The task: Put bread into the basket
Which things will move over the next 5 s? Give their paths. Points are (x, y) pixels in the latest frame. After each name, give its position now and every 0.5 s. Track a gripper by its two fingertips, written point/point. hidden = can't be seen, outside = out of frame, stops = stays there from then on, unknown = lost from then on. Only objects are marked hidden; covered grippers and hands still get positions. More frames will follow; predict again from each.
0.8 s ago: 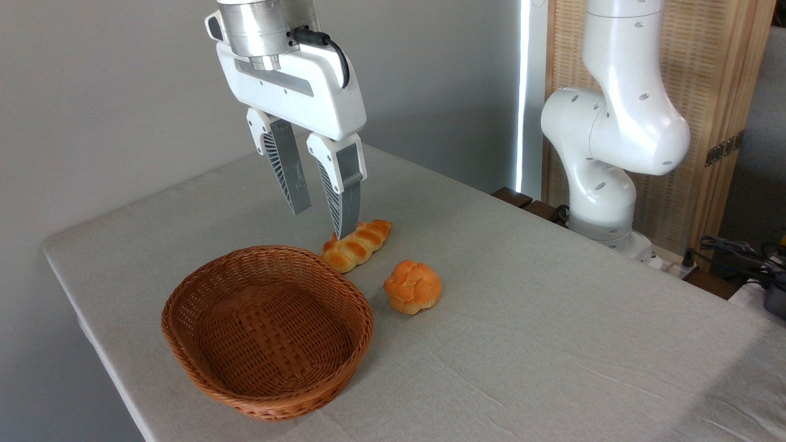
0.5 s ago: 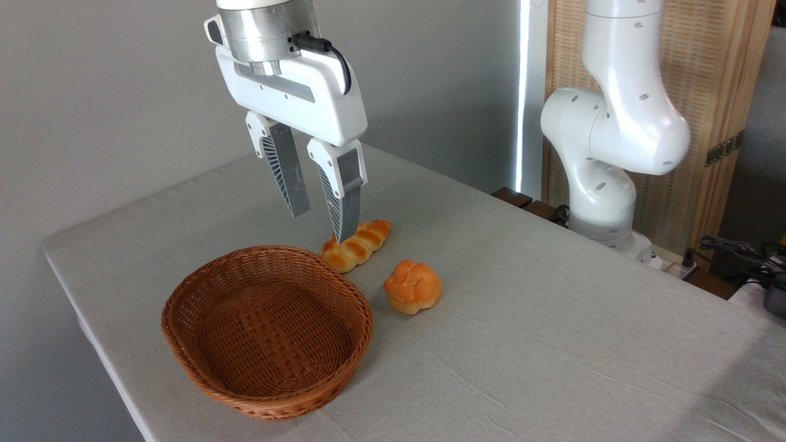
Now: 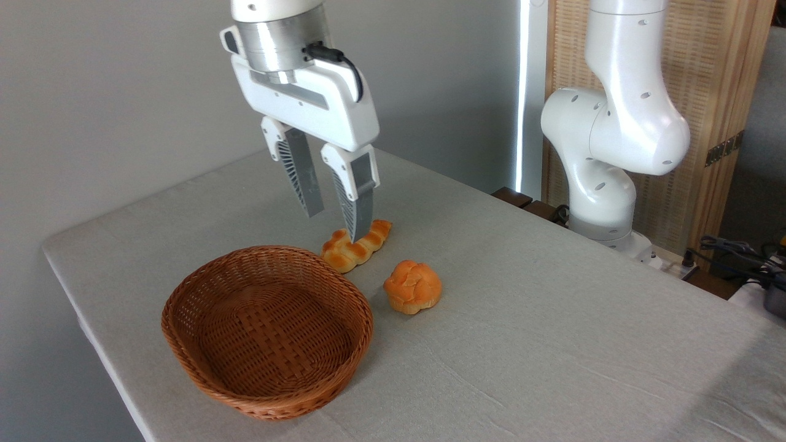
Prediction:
long croissant-shaped bread: (356, 246) (356, 246) (356, 246) (356, 246) (356, 246) (356, 247) (354, 235) (312, 228) (271, 232) (242, 276) (248, 297)
white gripper with grey fingers: (317, 212)/(360, 238) (326, 216)/(361, 242) (336, 230)/(365, 256) (340, 244)/(370, 270) (340, 246)/(368, 273) (345, 248)/(356, 259) (343, 228)/(350, 235) (304, 220)/(310, 225) (265, 222)/(269, 227) (241, 255)/(245, 263) (266, 222)/(286, 242)

